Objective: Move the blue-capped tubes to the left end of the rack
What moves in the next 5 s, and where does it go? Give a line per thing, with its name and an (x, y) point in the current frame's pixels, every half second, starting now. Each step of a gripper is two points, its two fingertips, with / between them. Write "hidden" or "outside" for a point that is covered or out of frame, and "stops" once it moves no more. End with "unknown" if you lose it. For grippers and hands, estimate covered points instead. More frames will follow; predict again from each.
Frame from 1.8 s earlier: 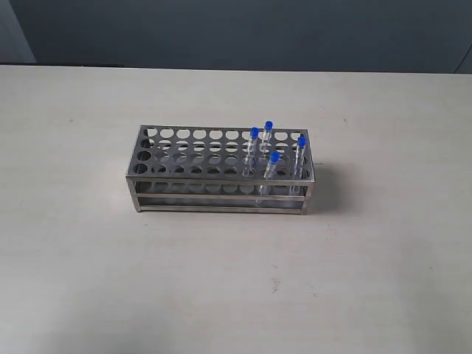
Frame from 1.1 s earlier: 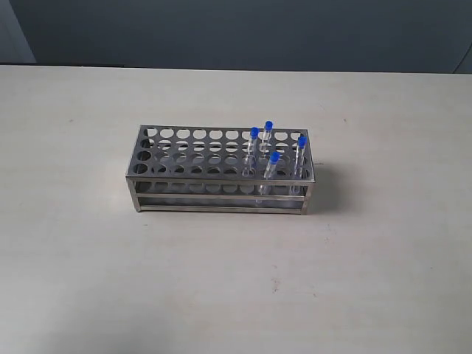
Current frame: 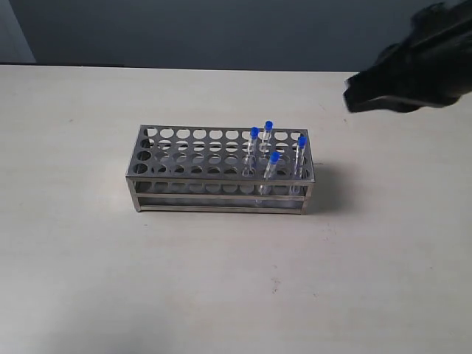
blue-capped clear tube: (267, 179) (267, 179) (267, 179) (266, 179) (263, 179) (265, 179) (267, 171) (271, 137) (192, 129) (148, 123) (147, 123)
robot's right gripper: (343, 96)/(343, 96) (265, 136)/(285, 127) (248, 148)/(273, 141) (249, 161)/(270, 154) (251, 165)/(274, 157) (257, 168)/(282, 158) (263, 164)/(272, 161) (269, 119)/(279, 116) (196, 78)/(205, 71) (134, 104)/(141, 97) (135, 116)/(141, 109)

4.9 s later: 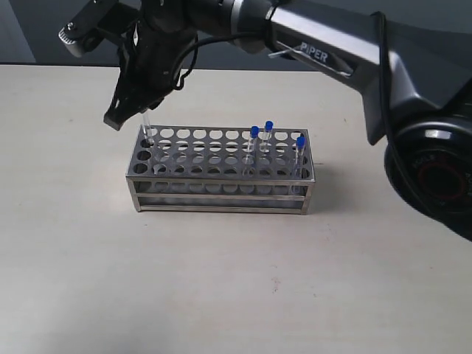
blue-capped clear tube: (146, 121) (148, 129) (151, 137) (153, 145) stops
robot's right gripper: (134, 110)/(140, 103) (147, 128)/(153, 121) (142, 130)/(158, 117) (135, 119)/(158, 103) (141, 118)/(165, 102) (209, 95)/(233, 77) (223, 113)/(228, 110) (242, 130)/(258, 121) (249, 142)/(264, 133) (242, 132)/(257, 124) (242, 143)/(257, 135)

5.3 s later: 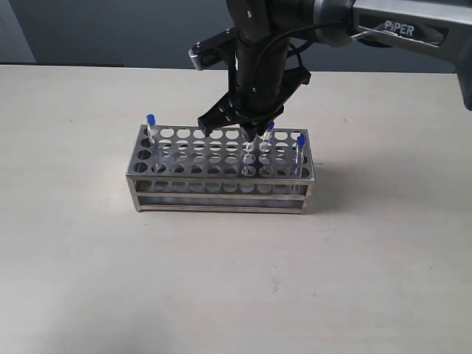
blue-capped clear tube: (249, 153) (251, 122) (223, 91) (152, 110) (150, 126) (152, 144) (152, 154) stops
robot's right gripper: (244, 142)/(253, 137) (243, 107)/(252, 102) (214, 76)/(225, 72) (147, 91)/(156, 85) (146, 113)/(155, 108) (141, 133)/(149, 127) (139, 138)/(147, 133) (128, 137)/(153, 122) (241, 90)/(258, 78) (250, 123)/(267, 115) (257, 148)/(271, 142)

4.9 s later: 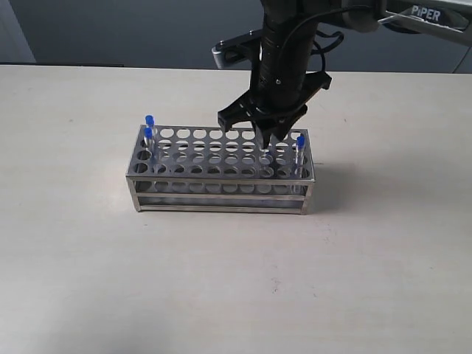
blue-capped clear tube: (265, 145) (265, 145) (265, 145) (265, 145) (265, 145) (263, 125) (254, 95) (189, 101) (157, 110) (137, 119) (138, 119)
robot's right gripper: (256, 148)/(273, 141) (265, 143)/(265, 143) (266, 113)/(267, 113) (253, 134)/(276, 123) (262, 135)/(268, 131) (268, 104)/(276, 100) (247, 86)/(255, 81) (178, 93)/(185, 86) (149, 113)/(156, 107) (132, 109)/(140, 103) (133, 109)/(141, 103)

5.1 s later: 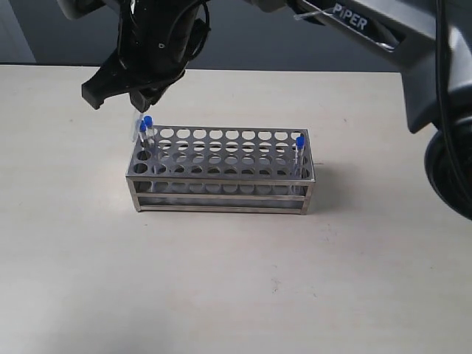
blue-capped clear tube: (139, 119) (147, 127) (151, 133) (148, 137) (145, 141) (145, 144) (146, 146) (148, 149) (147, 150) (144, 150) (145, 154)
robot's right gripper: (133, 108)/(141, 104) (145, 115)/(153, 110) (149, 128)/(157, 123) (148, 135)/(155, 129) (146, 144)/(153, 138) (142, 143)/(148, 137) (142, 139)/(148, 133) (139, 126)/(146, 120) (139, 142)/(146, 136) (128, 144)/(135, 138) (130, 158)/(136, 152)

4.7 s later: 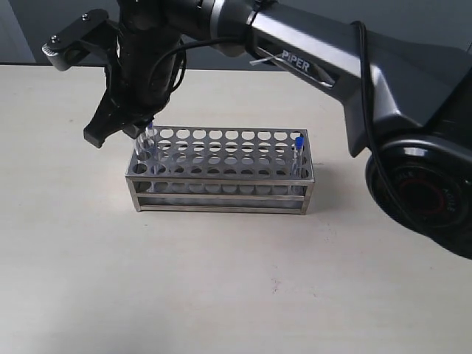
blue-capped clear tube: (144, 150) (146, 156) (149, 163) (149, 165) stops
blue-capped clear tube: (298, 165) (298, 165) (298, 165) (298, 165) (298, 165) (298, 165) (298, 165) (298, 165) (298, 165) (300, 157) (305, 134)
robot's right gripper: (127, 145)/(133, 139) (131, 158)/(137, 152) (140, 150)/(147, 144) (131, 158)/(156, 135) (120, 139)/(148, 116) (152, 79)/(183, 54) (265, 140)/(292, 119) (272, 141)/(300, 121) (286, 150)/(292, 145) (286, 141)/(293, 137) (291, 115)/(298, 110)

